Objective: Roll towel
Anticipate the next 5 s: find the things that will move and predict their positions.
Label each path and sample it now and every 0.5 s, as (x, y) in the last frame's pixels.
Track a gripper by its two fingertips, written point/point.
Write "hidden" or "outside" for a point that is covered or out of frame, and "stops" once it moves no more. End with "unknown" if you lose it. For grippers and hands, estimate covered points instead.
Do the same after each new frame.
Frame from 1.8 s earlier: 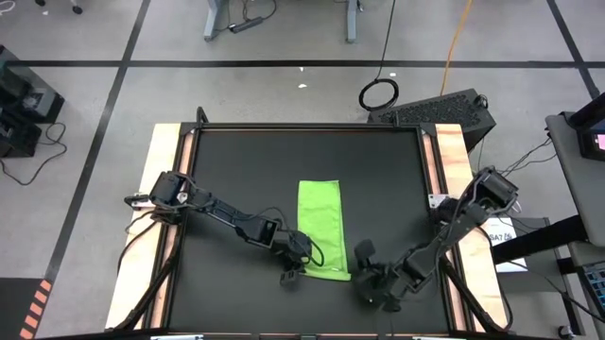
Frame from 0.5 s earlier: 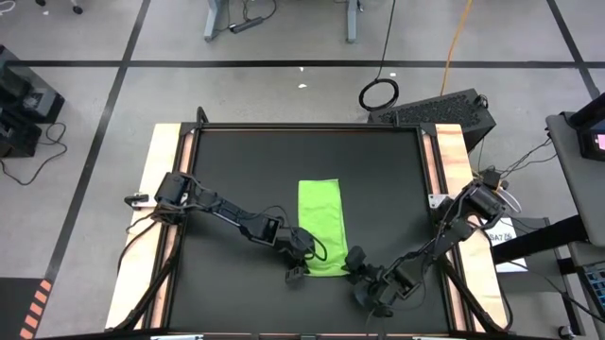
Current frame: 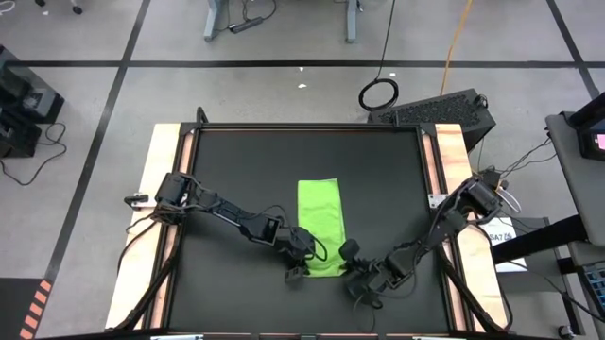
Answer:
left gripper: (306, 261)/(304, 264) (303, 261)/(300, 269) (299, 258)/(296, 270) (303, 263)/(297, 276) (310, 272)/(305, 282) (313, 269)/(308, 281) (316, 269)/(310, 279) (315, 268)/(312, 274) (315, 267)/(313, 271) (316, 270)/(314, 273) (316, 275)/(315, 279)
right gripper: (339, 267)/(343, 275) (339, 269)/(341, 272) (338, 266)/(340, 270) (337, 265)/(339, 269) (337, 264)/(339, 268) (337, 263)/(339, 267) (337, 263)/(338, 266) (338, 262)/(340, 266) (344, 262)/(348, 269) (351, 266)/(356, 278) (351, 271)/(356, 282)

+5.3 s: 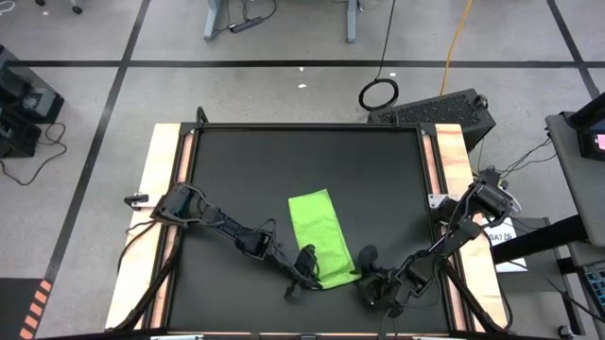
left gripper: (317, 278)/(316, 282) (314, 279)/(313, 285) (311, 281)/(308, 292) (315, 285)/(308, 297) (316, 285)/(310, 297) (317, 285)/(311, 297) (317, 286)/(311, 295) (316, 286)/(312, 292) (319, 286)/(316, 290) stops
right gripper: (349, 272)/(354, 281) (346, 274)/(350, 280) (344, 276)/(346, 280) (342, 274)/(344, 278) (341, 272)/(343, 276) (340, 271)/(342, 275) (341, 271)/(343, 275) (341, 271)/(343, 275) (350, 264)/(354, 274) (353, 269)/(359, 282) (352, 277)/(358, 290)

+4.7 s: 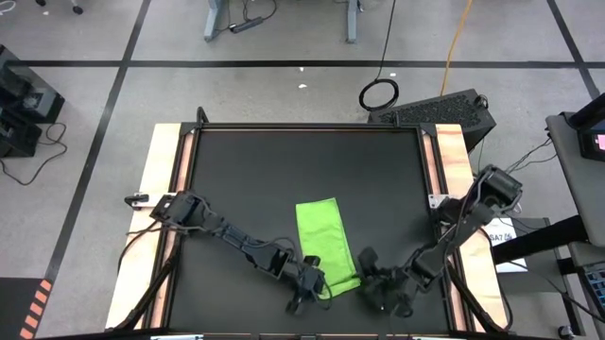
left gripper: (320, 286)/(319, 290) (319, 286)/(317, 290) (319, 286)/(317, 290) (319, 286)/(317, 290) (315, 286)/(313, 290) (313, 286)/(311, 290) (312, 285)/(310, 291) (310, 286)/(307, 293) (309, 286)/(304, 296) stops
right gripper: (353, 275)/(358, 288) (351, 279)/(357, 291) (350, 280)/(356, 292) (349, 282)/(354, 290) (349, 282)/(351, 286) (348, 282)/(350, 286) (347, 282)/(349, 285) (346, 281)/(348, 285) (346, 280)/(348, 284) stops

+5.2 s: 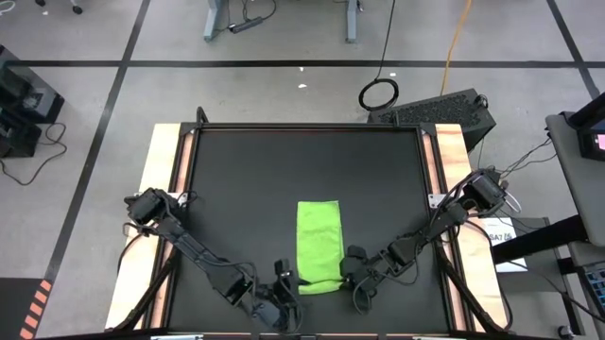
left gripper: (311, 283)/(302, 296) (311, 280)/(302, 293) (301, 283)/(295, 294) (299, 283)/(293, 295) (302, 279)/(295, 293) (305, 276)/(298, 290) (303, 279)/(298, 288) (303, 283)/(300, 288) (308, 288)/(306, 292) stops
right gripper: (340, 280)/(342, 283) (340, 280)/(342, 283) (338, 281)/(340, 285) (336, 282)/(338, 286) (336, 283)/(337, 287) (336, 283)/(337, 287) (336, 283)/(337, 287) (336, 284)/(338, 288) (342, 286)/(344, 290) (354, 279)/(358, 290) (361, 284)/(366, 297)

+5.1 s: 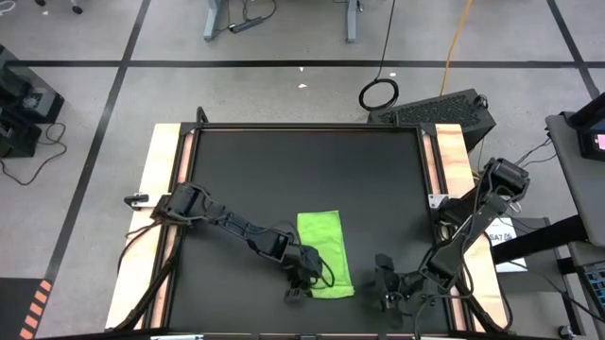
left gripper: (310, 284)/(308, 288) (310, 283)/(308, 286) (309, 281)/(307, 285) (309, 281)/(307, 285) (309, 281)/(307, 285) (309, 281)/(307, 285) (309, 282)/(307, 285) (307, 283)/(305, 287) (305, 287)/(301, 293) (303, 290)/(297, 299) (301, 287)/(295, 298)
right gripper: (362, 285)/(367, 298) (353, 285)/(358, 301) (346, 283)/(350, 301) (344, 274)/(348, 292) (346, 277)/(349, 296) (346, 281)/(350, 302) (345, 281)/(351, 298) (345, 282)/(349, 290) (343, 282)/(346, 289) (340, 283)/(342, 287) (337, 284)/(339, 288)

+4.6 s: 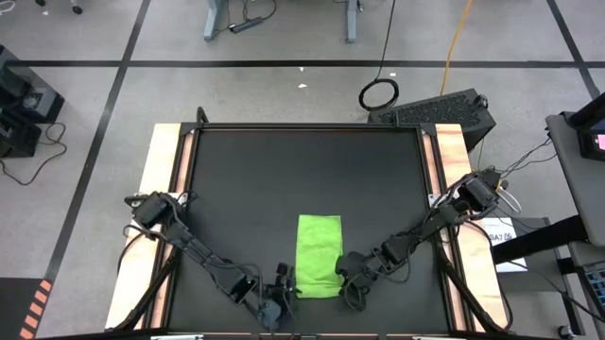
green towel: (319, 256) (319, 255) (320, 254) (324, 258) (331, 266) (331, 268) (328, 267) (328, 263) (330, 257) stops
left gripper: (302, 291)/(296, 300) (301, 285)/(295, 297) (302, 279)/(294, 292) (302, 284)/(299, 289) (305, 289)/(303, 293) (306, 289)/(304, 293) (305, 289)/(303, 293) (306, 284)/(304, 288) (308, 277)/(306, 281) (310, 272)/(309, 276) (313, 270)/(311, 274)
right gripper: (339, 283)/(341, 287) (336, 284)/(338, 288) (335, 284)/(337, 288) (337, 288)/(338, 292) (344, 292)/(346, 296) (342, 274)/(348, 284) (335, 265)/(341, 277) (338, 265)/(343, 277) (343, 266)/(349, 278) (347, 269)/(353, 280) (346, 275)/(353, 289)

